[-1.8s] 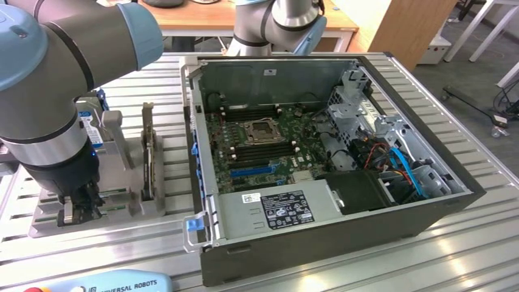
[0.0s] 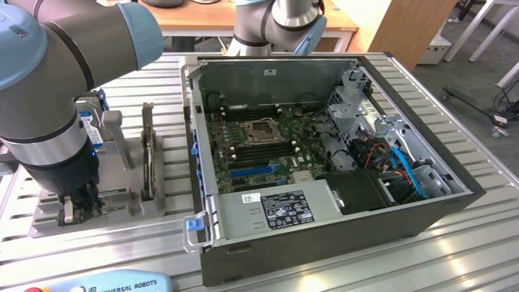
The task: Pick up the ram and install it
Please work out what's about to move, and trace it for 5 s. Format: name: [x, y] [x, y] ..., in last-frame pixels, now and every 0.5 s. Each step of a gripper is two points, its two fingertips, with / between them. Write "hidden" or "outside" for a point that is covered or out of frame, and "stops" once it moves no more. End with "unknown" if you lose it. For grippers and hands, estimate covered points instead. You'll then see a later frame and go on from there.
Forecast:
green RAM stick: [80, 215] [80, 215] [80, 215] [80, 215] [80, 215] [80, 215] [80, 215] [80, 215] [80, 213] [77, 208] [73, 203]
gripper: [95, 208]/[93, 215] [95, 209]/[94, 215] [95, 209]/[94, 215] [95, 209]/[94, 215] [94, 211]/[94, 212] [94, 211]/[94, 212] [94, 211]/[94, 212] [94, 211]/[94, 212] [92, 209]/[92, 209] [90, 205]/[90, 206] [87, 200]/[87, 200]

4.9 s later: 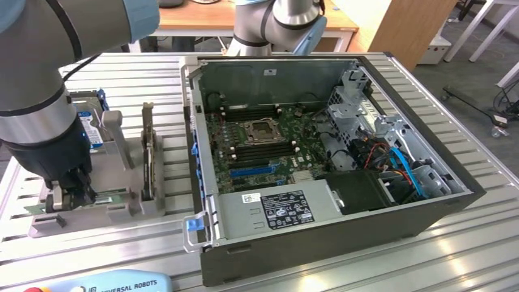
green RAM stick: [74, 204] [69, 198] [64, 192] [57, 184] [51, 175] [46, 169] [39, 160] [31, 151] [23, 141] [13, 128] [9, 124]
gripper: [87, 201]/[87, 202] [83, 194]/[83, 195] [79, 187]/[78, 188] [73, 179]/[73, 179] [68, 170]/[68, 171] [63, 162]/[63, 163] [57, 153]/[57, 154] [50, 143]/[50, 143] [44, 133]/[44, 134] [37, 122]/[37, 123] [31, 113]/[31, 114]

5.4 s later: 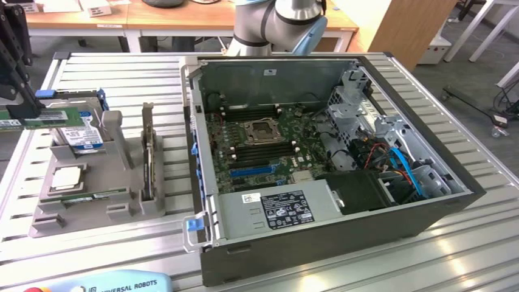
green RAM stick: [7, 122] [14, 121] [20, 121] [26, 121] [34, 120] [48, 119] [64, 117] [81, 116] [96, 115] [111, 114] [126, 113]
gripper: [31, 113]/[31, 114] [32, 113]/[31, 113] [38, 112]/[38, 113] [48, 112]/[47, 113] [59, 111]/[58, 112] [73, 110]/[72, 111] [88, 110]/[88, 110] [104, 109]/[104, 109] [118, 108]/[118, 109] [132, 107]/[132, 108] [147, 106]/[147, 107]

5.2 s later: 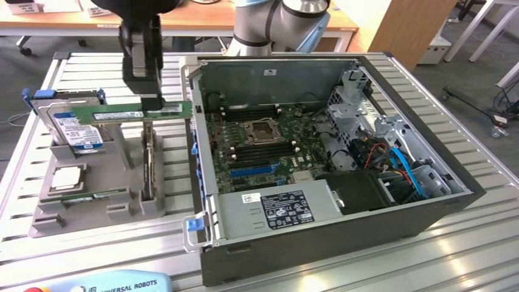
green RAM stick: [132, 113] [147, 112] [161, 111] [175, 109] [191, 108] [204, 108] [216, 107] [226, 107] [234, 106] [243, 106] [252, 105]
gripper: [153, 106]/[153, 107] [167, 105]/[167, 106] [182, 104]/[182, 105] [196, 103]/[196, 104] [209, 103]/[209, 103] [222, 102]/[222, 103] [232, 101]/[232, 102] [243, 100]/[244, 101] [252, 100]/[252, 101] [259, 100]/[259, 100] [268, 99]/[268, 100]

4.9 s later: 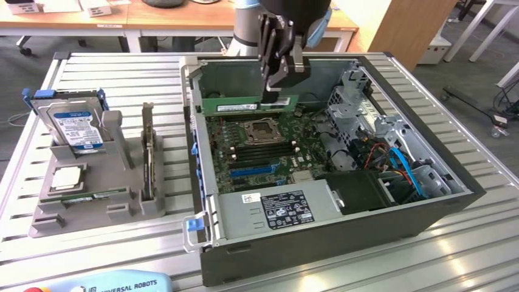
green RAM stick: [250, 105] [258, 105] [267, 105] [272, 104] [274, 103] [273, 100] [272, 97] [271, 92] [270, 89] [270, 85] [269, 81]
gripper: [266, 99]/[266, 100] [275, 99]/[275, 99] [283, 98]/[283, 99] [290, 98]/[290, 98] [290, 98]/[291, 98] [289, 95]/[290, 96] [287, 91]/[287, 91] [286, 87]/[286, 88] [285, 84]/[286, 84] [284, 79]/[285, 80] [283, 75]/[283, 75]

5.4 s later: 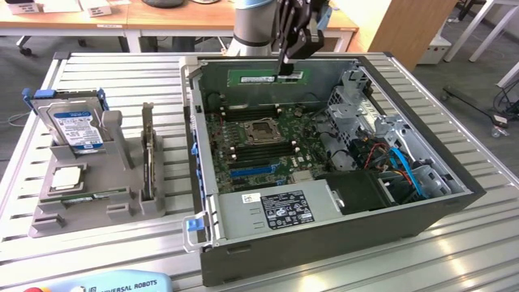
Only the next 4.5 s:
green RAM stick: [268, 78] [270, 76] [271, 74] [272, 72] [275, 71] [280, 71] [280, 74] [280, 77] [279, 81] [279, 84]
gripper: [283, 72]/[283, 73] [282, 69]/[282, 70] [281, 66]/[281, 67] [284, 66]/[285, 66] [290, 66]/[291, 66] [295, 66]/[295, 66] [295, 68]/[296, 68] [295, 72]/[295, 72] [294, 76]/[294, 77] [293, 80]/[293, 81]

